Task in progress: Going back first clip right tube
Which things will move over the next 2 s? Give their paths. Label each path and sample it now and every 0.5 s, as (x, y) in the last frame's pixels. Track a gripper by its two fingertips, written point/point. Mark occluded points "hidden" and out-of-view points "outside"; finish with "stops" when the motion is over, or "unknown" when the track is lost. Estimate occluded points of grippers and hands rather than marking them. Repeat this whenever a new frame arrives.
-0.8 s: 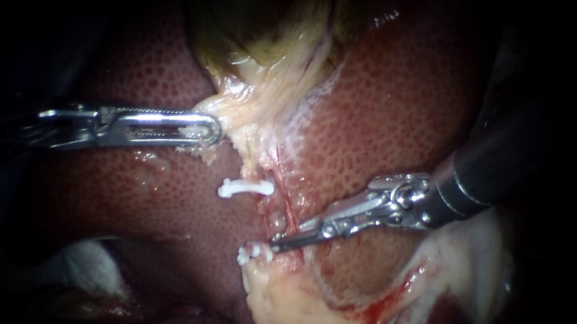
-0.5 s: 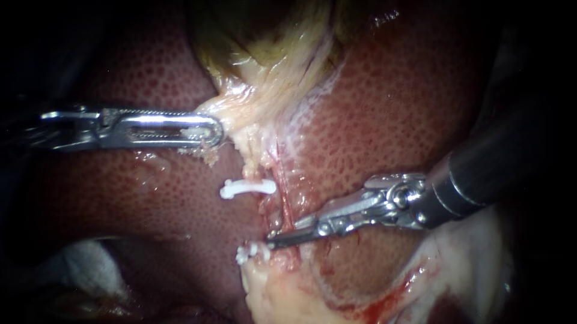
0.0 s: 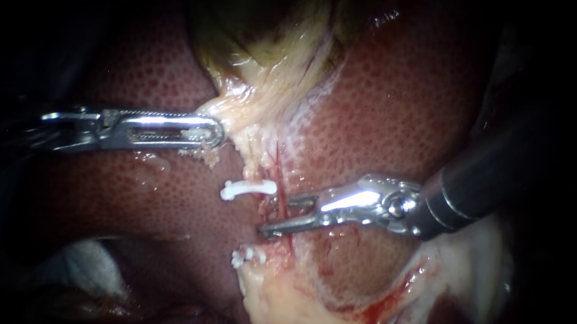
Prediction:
white surgical clip: (249, 189) (251, 188) (249, 189) (262, 190) (277, 192)
white surgical clip: (284, 225) (286, 226) (286, 227) (288, 227) (296, 229)
green-yellow gallbladder: (266, 61) (266, 61) (266, 61) (269, 62) (279, 62)
left gripper: (222, 129)/(222, 136) (222, 130)/(222, 137) (222, 131)/(222, 138) (241, 142)/(240, 149) (276, 148)/(275, 156)
right gripper: (279, 203)/(259, 231) (291, 187)/(275, 225) (334, 178)/(334, 226) (348, 163)/(349, 216) (352, 157)/(352, 210)

